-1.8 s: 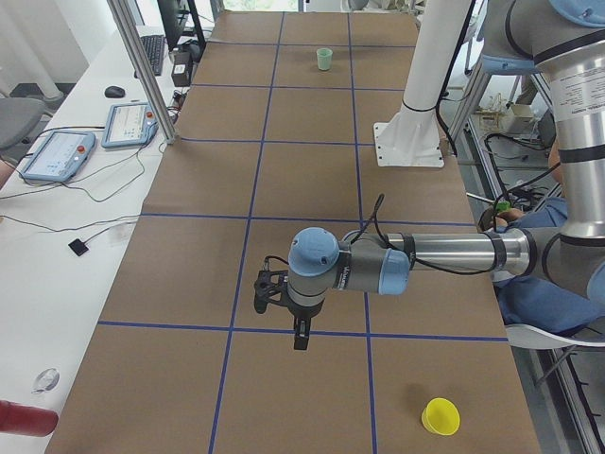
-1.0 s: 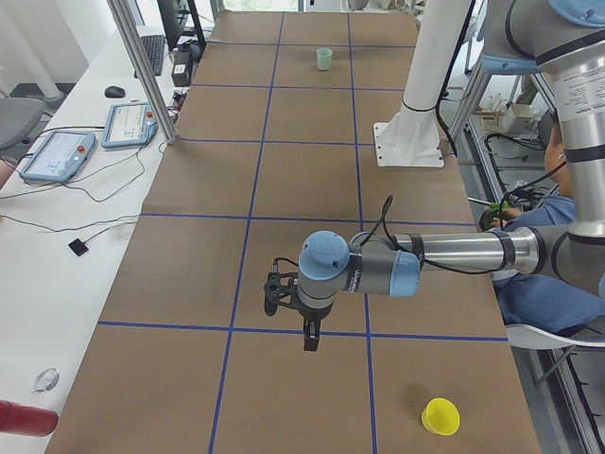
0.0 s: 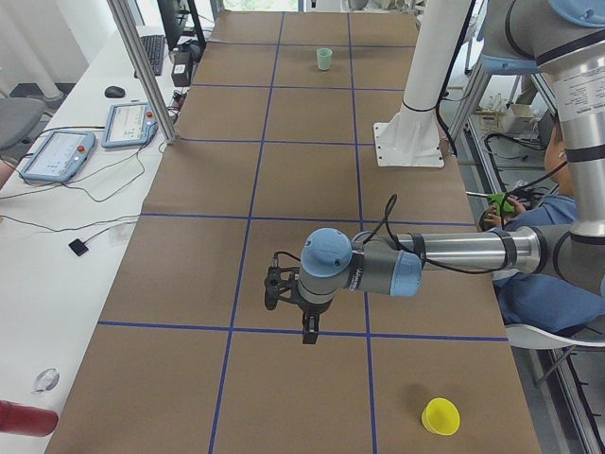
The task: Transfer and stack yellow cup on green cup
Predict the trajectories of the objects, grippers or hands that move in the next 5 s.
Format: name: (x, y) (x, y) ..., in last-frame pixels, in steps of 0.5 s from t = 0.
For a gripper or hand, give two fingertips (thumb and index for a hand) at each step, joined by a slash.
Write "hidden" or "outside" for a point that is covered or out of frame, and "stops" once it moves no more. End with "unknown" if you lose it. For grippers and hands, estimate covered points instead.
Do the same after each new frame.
person's hand: (510, 201)/(501, 201) (510, 201)/(501, 201) (510, 201)/(502, 201) (510, 201)/(502, 201) (506, 208)/(500, 203) (504, 212)/(498, 205) outside outside outside outside outside
robot's left gripper: (308, 334)/(308, 299) (317, 330)/(299, 302) (324, 339)/(297, 322) (339, 350)/(307, 344) (375, 361)/(342, 367) (413, 379)/(382, 393) (426, 387)/(398, 403) (437, 401)/(410, 419) (447, 412)/(421, 433) (452, 421)/(433, 437) (465, 439)/outside
robot's right gripper: (311, 18)/(310, 13) (312, 20)/(309, 17) (313, 23)/(310, 19) (312, 28)/(309, 23) (311, 30)/(308, 24) (311, 31)/(308, 26) stops

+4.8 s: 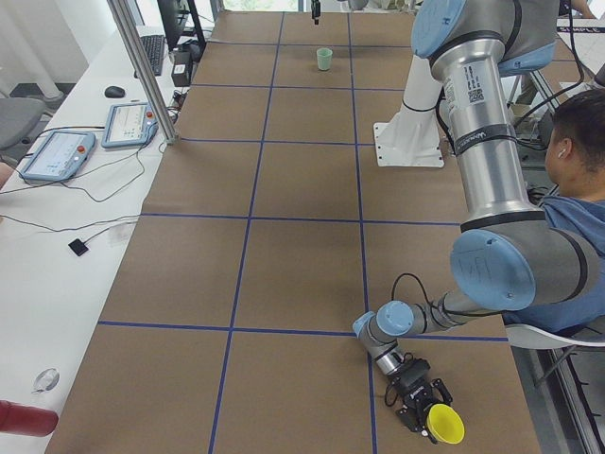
yellow cup: (445, 424) (415, 430) (385, 437) (349, 400) (304, 307) (258, 214) (237, 139) (263, 107) (273, 103) (284, 100) (289, 96)
person's hand: outside outside outside (501, 207)/(494, 204) (506, 202)/(497, 203) (512, 196)/(500, 201) (516, 193)/(503, 201) (518, 197)/(506, 203) stops
robot's left gripper: (457, 428)/(438, 444) outside outside (329, 430)/(303, 427) (232, 340)/(215, 328) (208, 219)/(205, 206) (235, 153)/(242, 143) (260, 119)/(270, 111) (271, 108)/(284, 105) (279, 109)/(293, 106) (286, 104)/(299, 101)
robot's right gripper: (314, 34)/(311, 29) (312, 33)/(309, 29) (309, 33)/(307, 28) (305, 33)/(304, 28) (299, 32)/(297, 27) (290, 32)/(288, 28) (282, 34)/(280, 31) (278, 43)/(278, 41) (281, 62)/(282, 61) (287, 80)/(288, 78) (290, 86)/(291, 83)

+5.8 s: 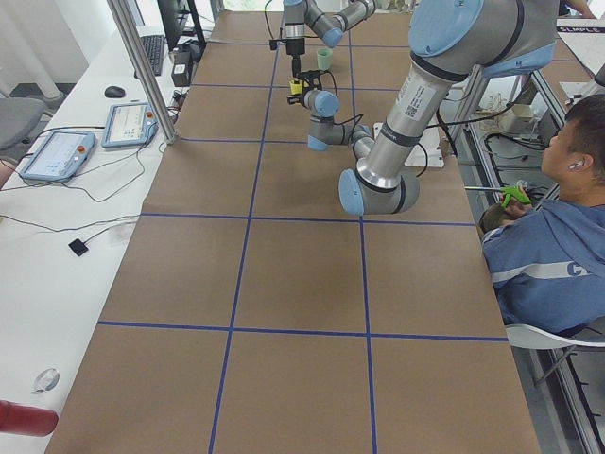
yellow cup: (298, 90) (299, 89) (299, 89) (298, 81) (295, 69) (296, 51) (303, 33) (318, 37) (325, 40) (326, 45) (325, 49)
robot's right gripper: (296, 92)/(296, 89) (296, 93)/(296, 91) (297, 93)/(297, 92) (297, 92)/(297, 92) (296, 83)/(296, 83) (290, 57)/(290, 57) (303, 38)/(303, 38) (319, 42)/(319, 42) (325, 49)/(325, 48) stops

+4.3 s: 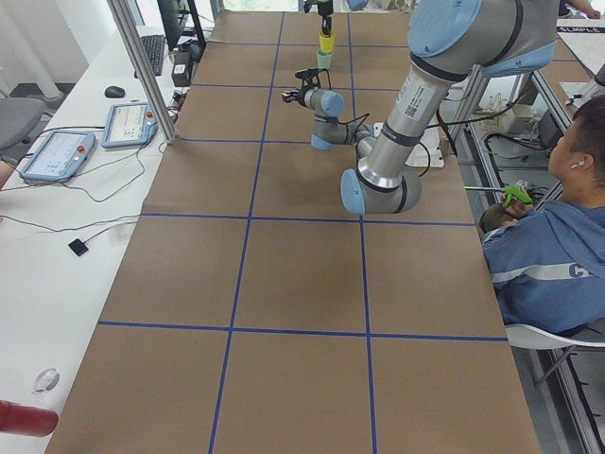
yellow cup: (326, 43) (325, 47) (325, 51) stops
robot's left gripper: (285, 94)/(298, 91) (285, 94)/(298, 91) (285, 94)/(298, 91) (285, 93)/(298, 90) (278, 100)/(290, 97) (244, 165)/(261, 158) (217, 246)/(233, 231) (199, 275)/(210, 250) (208, 308)/(221, 279) (247, 294)/(258, 264) (268, 295)/(277, 265)
robot's right gripper: (325, 50)/(326, 50) (324, 52)/(324, 51) (323, 53)/(323, 52) (322, 53)/(324, 49) (315, 44)/(318, 38) (302, 32)/(305, 26) (294, 28)/(297, 22) (291, 29)/(294, 22) (288, 30)/(291, 23) (288, 29)/(290, 23) (292, 26)/(295, 20)

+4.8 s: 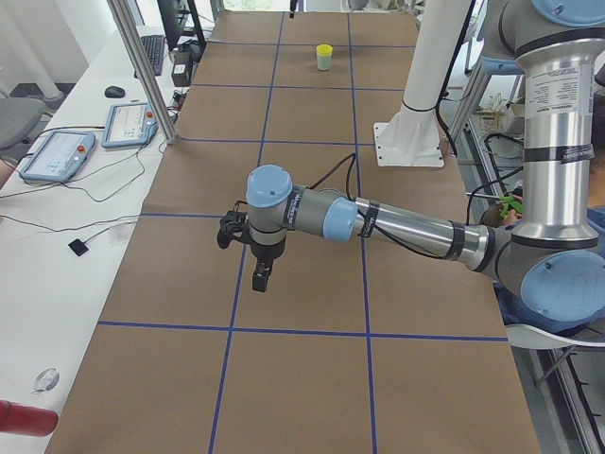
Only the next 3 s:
robot's left gripper: (262, 288)/(271, 258) (273, 299)/(281, 268) (276, 294)/(283, 264) (274, 296)/(281, 265) (269, 293)/(277, 263) (269, 294)/(277, 264) (268, 288)/(276, 258)
robot's right gripper: (289, 27)/(292, 21) (296, 25)/(299, 19) (299, 26)/(301, 19) (302, 27)/(303, 21) stops

